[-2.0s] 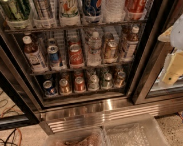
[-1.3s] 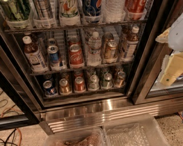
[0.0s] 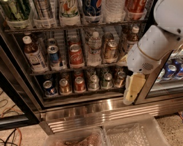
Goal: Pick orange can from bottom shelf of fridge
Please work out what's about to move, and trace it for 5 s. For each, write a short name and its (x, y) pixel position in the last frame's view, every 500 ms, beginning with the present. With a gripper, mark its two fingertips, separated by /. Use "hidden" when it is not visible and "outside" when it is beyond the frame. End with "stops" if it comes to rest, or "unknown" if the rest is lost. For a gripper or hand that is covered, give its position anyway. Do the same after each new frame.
robot gripper with yellow fingers: (126, 104)/(117, 63) (116, 119)/(110, 84) (104, 123)/(102, 90) (101, 123)/(100, 90) (90, 123)/(93, 93) (82, 123)/(88, 94) (77, 119)/(88, 92) (76, 118)/(88, 91) (70, 115)/(84, 90) (63, 112)/(79, 89) (58, 112)/(77, 89)

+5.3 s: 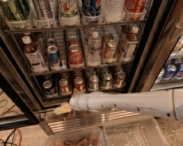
robot gripper with yellow fingers: (54, 112)/(75, 89) (53, 113)/(74, 90) (51, 116)/(73, 94) (49, 118)/(73, 97) (48, 115)/(73, 95) (49, 113)/(73, 94) (49, 112)/(73, 94) (46, 112)/(71, 93) (45, 109)/(71, 92) (45, 105)/(72, 91) (46, 103)/(74, 90)

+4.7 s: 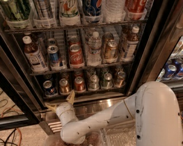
robot gripper with yellow fingers: (45, 104)/(73, 91) (47, 102)/(73, 91) (49, 99)/(68, 91) (51, 97)/(70, 90) (52, 95)/(72, 88) (53, 93)/(72, 86) (55, 90)/(71, 85) (56, 88)/(71, 84) (57, 88)/(71, 83) stops

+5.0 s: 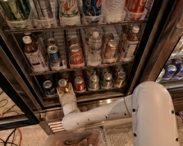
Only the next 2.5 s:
orange can: (64, 86) (63, 87) (61, 87) (61, 95) (61, 101) (61, 104)
orange can: (65, 78) (65, 79) (65, 79) (65, 85) (65, 86) (65, 86)
robot gripper with yellow fingers: (57, 88)/(70, 83) (56, 88)/(69, 83) (54, 89)/(67, 82) (54, 98)/(68, 90) (54, 104)/(68, 96) (54, 107)/(68, 98)

